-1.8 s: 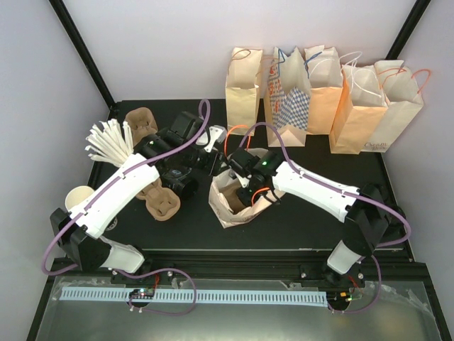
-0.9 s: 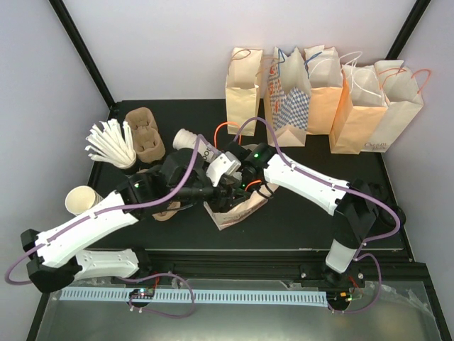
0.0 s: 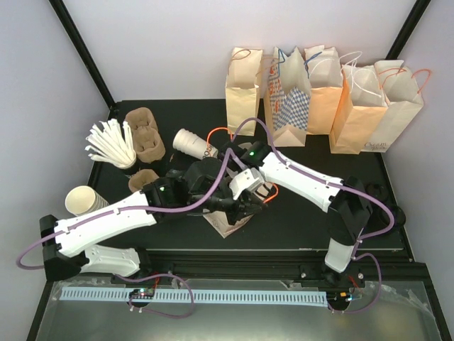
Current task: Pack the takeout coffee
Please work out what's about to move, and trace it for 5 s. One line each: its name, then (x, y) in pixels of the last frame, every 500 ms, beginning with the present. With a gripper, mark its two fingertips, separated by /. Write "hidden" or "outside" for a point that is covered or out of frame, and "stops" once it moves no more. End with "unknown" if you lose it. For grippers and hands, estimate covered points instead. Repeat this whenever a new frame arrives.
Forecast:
robot's left gripper: (266, 207)/(266, 208) (268, 220)/(268, 220) (273, 231)/(273, 232) (275, 209)/(280, 224) (201, 160)/(223, 172) (201, 171)/(221, 179) (212, 175)/(213, 175) (219, 170)/(219, 170) (219, 169)/(220, 170) (220, 168)/(220, 168) (221, 166)/(222, 166)
robot's right gripper: (238, 203)/(246, 199) (238, 202)/(246, 197) (239, 203)/(247, 197) (244, 213)/(252, 208) (242, 212)/(250, 206) (241, 210)/(249, 205) (241, 211)/(248, 204) (241, 214)/(248, 207) (239, 220)/(245, 213) (238, 221)/(246, 214) (236, 223)/(256, 206)

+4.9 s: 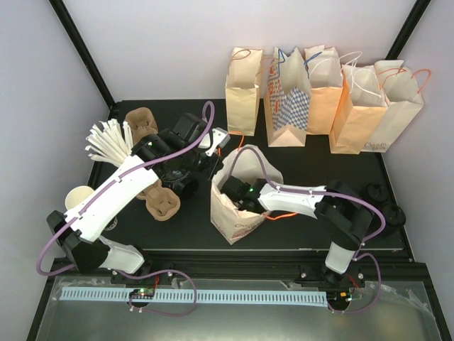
paper bag with orange handles: (243, 195) (246, 196) (248, 195) (246, 182) (245, 176) (245, 174) (254, 165) (254, 149) (249, 141) stops
brown pulp cup carrier: (243, 202) (245, 202) (247, 202) (245, 188) (244, 183) (243, 182) (253, 173) (254, 156) (248, 148) stops
robot's left gripper: (221, 166)/(221, 166) (221, 165)/(222, 165) (224, 161)/(225, 162) (228, 157)/(228, 158) (228, 156)/(229, 156) (230, 156)/(230, 156) (241, 148)/(241, 148) (243, 129)/(244, 129) (216, 119)/(243, 121) (151, 147)/(181, 144) (164, 168)/(186, 159)
robot's right gripper: (236, 223)/(255, 207) (233, 205)/(255, 189) (240, 173)/(267, 159) (263, 135)/(289, 129) (269, 148)/(289, 143) (272, 145)/(285, 141) (282, 123)/(298, 121) (284, 101)/(303, 101) (300, 115)/(325, 118) (295, 156)/(317, 161) (279, 177)/(298, 182)

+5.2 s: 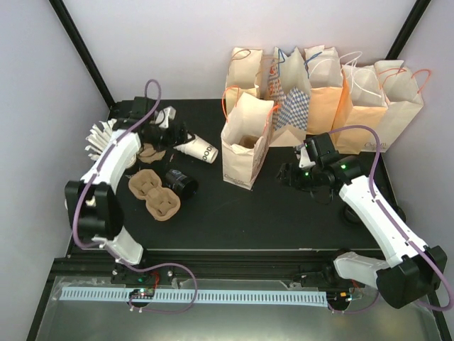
paper bag with orange handles: (248, 141) (248, 141) (248, 141) (248, 141) (248, 141) (248, 141) (248, 141) (250, 142) (256, 144) stops
brown pulp cup carrier: (247, 148) (247, 148) (247, 148) (247, 148) (247, 148) (247, 148) (247, 148) (249, 148) (254, 150) stops
short stack of white cups: (196, 146) (196, 146) (196, 146) (198, 147) (201, 149) (203, 150) (206, 148) (209, 147) (206, 151) (196, 154) (180, 157)
white paper cup: (189, 143) (189, 143) (189, 143) (192, 145) (195, 147) (196, 148) (200, 146) (206, 143) (204, 147) (195, 150) (178, 153)
robot's left gripper: (175, 144)/(195, 138) (174, 125)/(194, 125) (174, 133)/(188, 128) (183, 136)/(191, 130) (186, 136)/(189, 134) (187, 141)/(192, 138) (193, 136)/(194, 135) (212, 135)/(212, 135) (225, 148)/(226, 149) (201, 146)/(202, 146) (186, 147)/(189, 148)

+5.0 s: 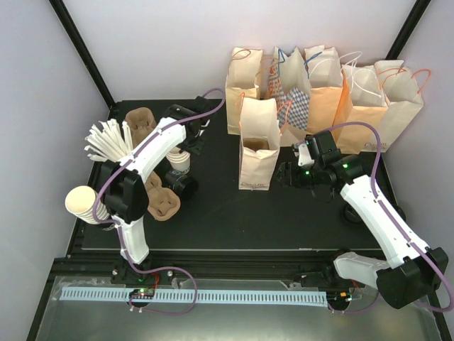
white paper cup: (177, 153) (176, 152) (175, 152) (173, 149) (170, 149) (171, 143) (174, 131) (176, 124) hidden hidden hidden
robot's left gripper: (185, 146)/(189, 148) (186, 146)/(189, 147) (181, 145)/(188, 147) (183, 148)/(184, 148) (178, 140)/(179, 140) (177, 144)/(178, 144) (178, 139)/(179, 139) (194, 128)/(195, 128) (221, 205)/(222, 206) (240, 213)/(240, 214) (242, 211)/(252, 223)
robot's right gripper: (274, 178)/(291, 180) (274, 178)/(290, 180) (274, 178)/(290, 180) (274, 178)/(290, 180) (273, 178)/(289, 180) (273, 177)/(290, 179) (273, 177)/(290, 179) (276, 176)/(293, 178) (283, 180)/(301, 184) (285, 185)/(298, 194) (286, 180)/(301, 190)

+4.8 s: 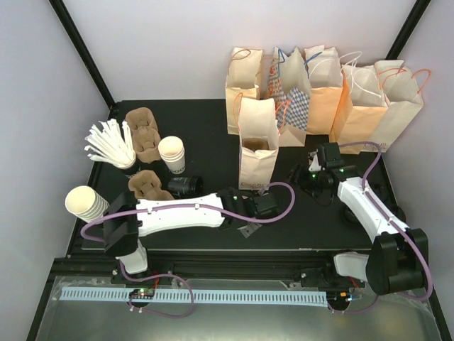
black cup lid: (354, 212) (354, 212) (354, 212) (354, 212) (354, 212) (354, 211) (353, 208) (352, 208) (351, 206) (338, 205) (300, 203)
robot's left gripper: (247, 216)/(247, 217) (249, 198)/(267, 219) (225, 176)/(251, 192) (218, 177)/(244, 189) (221, 178)/(245, 191) (221, 177)/(246, 191) (221, 176)/(246, 189) (222, 176)/(246, 189) (223, 177)/(247, 190) (223, 178)/(247, 190) (214, 175)/(240, 184)
robot's right gripper: (285, 178)/(299, 187) (302, 177)/(327, 190) (338, 178)/(364, 196) (342, 203)/(362, 225) (342, 201)/(360, 222) (344, 201)/(360, 218) (346, 195)/(361, 212) (344, 198)/(361, 215) (345, 199)/(360, 214) (346, 189)/(361, 205) (296, 180)/(315, 188)

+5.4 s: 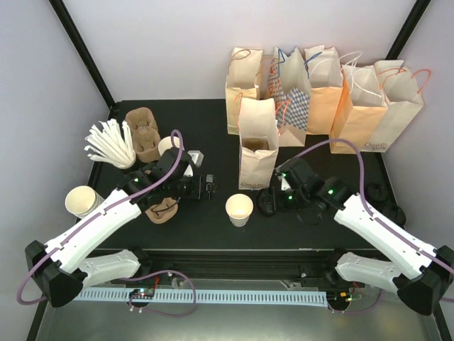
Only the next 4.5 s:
black cup lid: (267, 202) (240, 202) (240, 202) (239, 204) stops
robot's left gripper: (194, 184)/(219, 185) (199, 193)/(221, 189) (208, 197)/(226, 190) (216, 199)/(229, 192) (214, 203)/(226, 195) (217, 202)/(227, 195) (218, 204)/(228, 196) (219, 205)/(228, 197) (220, 205)/(229, 198) (219, 209)/(228, 201)
robot's right gripper: (259, 202)/(278, 203) (233, 204)/(253, 197) (233, 205)/(253, 196) (231, 208)/(252, 198) (228, 210)/(248, 199) (227, 210)/(246, 199) stops

